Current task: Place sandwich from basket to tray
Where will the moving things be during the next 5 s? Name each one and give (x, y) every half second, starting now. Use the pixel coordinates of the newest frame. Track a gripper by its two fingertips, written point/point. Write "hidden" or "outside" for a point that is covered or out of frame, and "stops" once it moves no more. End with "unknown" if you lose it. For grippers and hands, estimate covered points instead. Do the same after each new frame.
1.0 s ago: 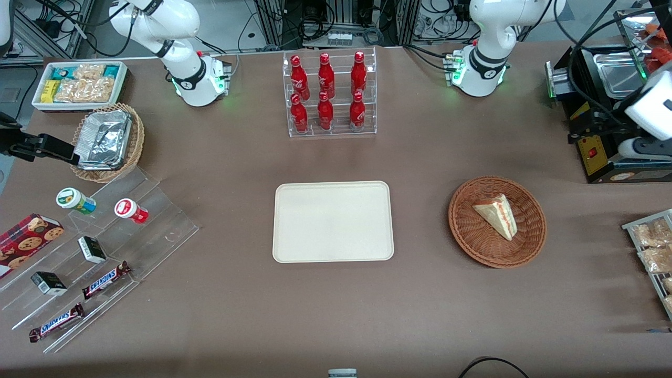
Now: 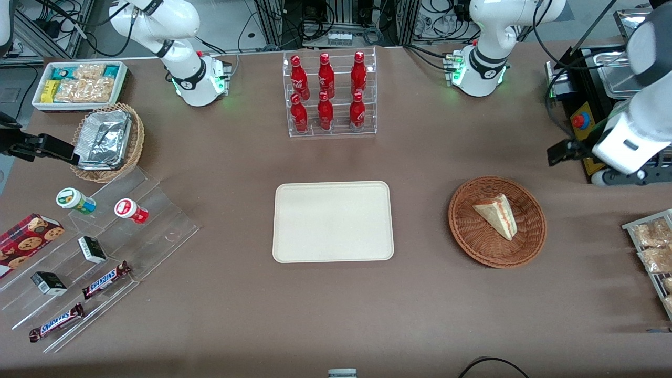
triangular sandwich: (498, 215) (498, 215) (498, 215) (498, 215) (498, 216) (488, 215) (459, 212) (430, 209) (392, 208) (343, 211) (333, 214)
gripper: (552, 162)/(592, 159) (523, 198)/(549, 181) (506, 210)/(524, 189) (492, 213)/(509, 192) (487, 216)/(504, 197) (490, 212)/(496, 204) (498, 202)/(502, 198) (454, 190)/(459, 187) (383, 183)/(388, 182) (335, 192)/(340, 191) (332, 200)/(336, 200)

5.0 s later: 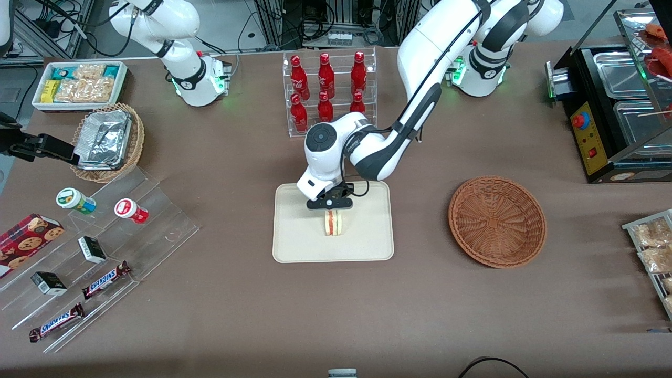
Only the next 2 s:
gripper: (332, 201)/(336, 200) (324, 206)/(341, 205) (344, 199)/(376, 192) (431, 173)/(469, 163) (514, 153)/(556, 150)

